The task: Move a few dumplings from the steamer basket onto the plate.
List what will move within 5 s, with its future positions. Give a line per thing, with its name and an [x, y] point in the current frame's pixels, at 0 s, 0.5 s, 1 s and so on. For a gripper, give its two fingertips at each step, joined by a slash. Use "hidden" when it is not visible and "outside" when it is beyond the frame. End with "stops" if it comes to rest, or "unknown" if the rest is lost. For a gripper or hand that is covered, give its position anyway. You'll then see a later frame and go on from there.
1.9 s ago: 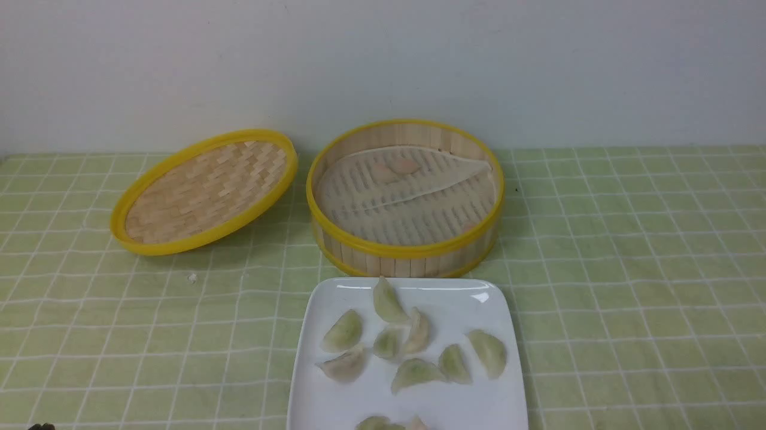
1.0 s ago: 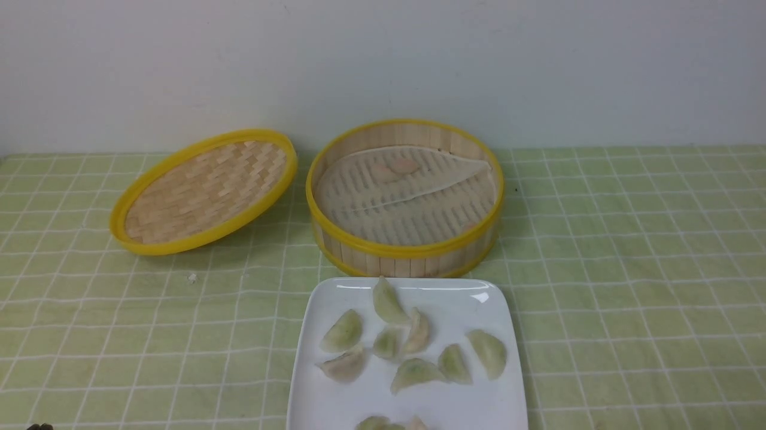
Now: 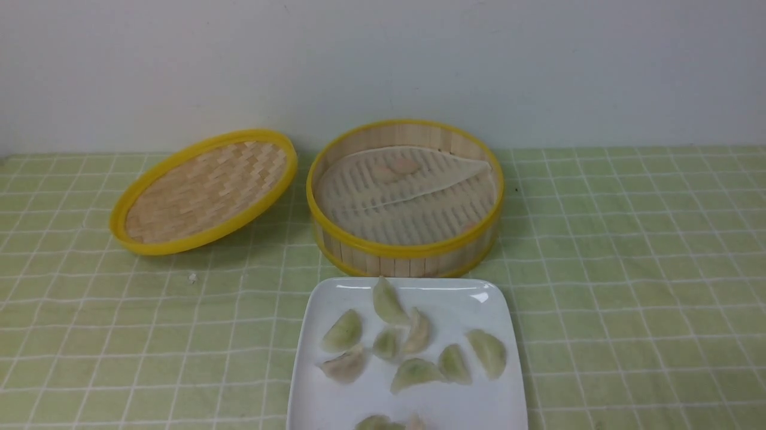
pink dumpling: [385, 172] [385, 172] [385, 172] [385, 172] hidden hidden [334, 56] hidden hidden hidden hidden
robot's left gripper: outside [242, 204]/[242, 204] [348, 130]/[348, 130] [375, 128]/[390, 137] [369, 160]/[400, 178] [370, 164]/[388, 177] [343, 76]/[364, 92] [318, 170]/[346, 182] [324, 311]/[350, 324] stops
robot's right gripper: outside outside outside outside outside outside outside [628, 46]/[629, 46] [461, 98]/[461, 97] [427, 150]/[432, 145] [414, 171]/[426, 152]

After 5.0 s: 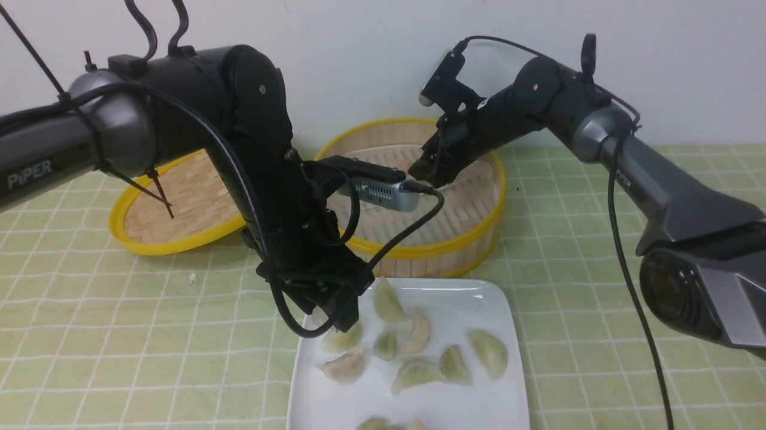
robot's right gripper: [414, 171]/[426, 152] [408, 174]/[420, 151] [408, 175]/[419, 153] [415, 167]/[415, 166] [413, 147]/[415, 143] [405, 171]/[415, 146] [404, 174]/[415, 149] [408, 167]/[410, 163] [413, 135]/[413, 134] [403, 166]/[415, 145] [403, 168]/[409, 157]

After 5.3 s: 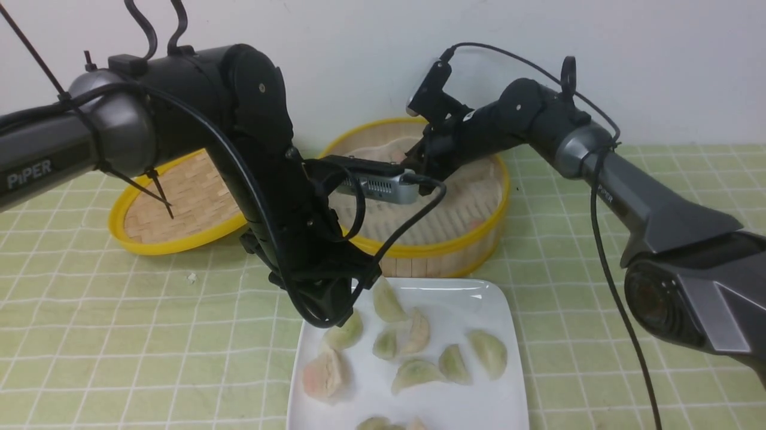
pink dumpling: [401, 161] [435, 142] hidden hidden [449, 424] [466, 428] [473, 428] stops
robot's left gripper: [333, 316]/[344, 320] [334, 316]/[344, 320] [325, 268]/[325, 268] [266, 200]/[266, 200] [245, 187]/[245, 187] [175, 161]/[175, 161] [111, 160]/[111, 160] [85, 250]/[85, 250] outside outside outside
robot's right gripper: [408, 167]/[412, 161] [424, 158]/[427, 152] [481, 172]/[486, 167] [475, 392]/[481, 385] [453, 406]/[486, 380] [535, 237]/[535, 237] outside outside stops

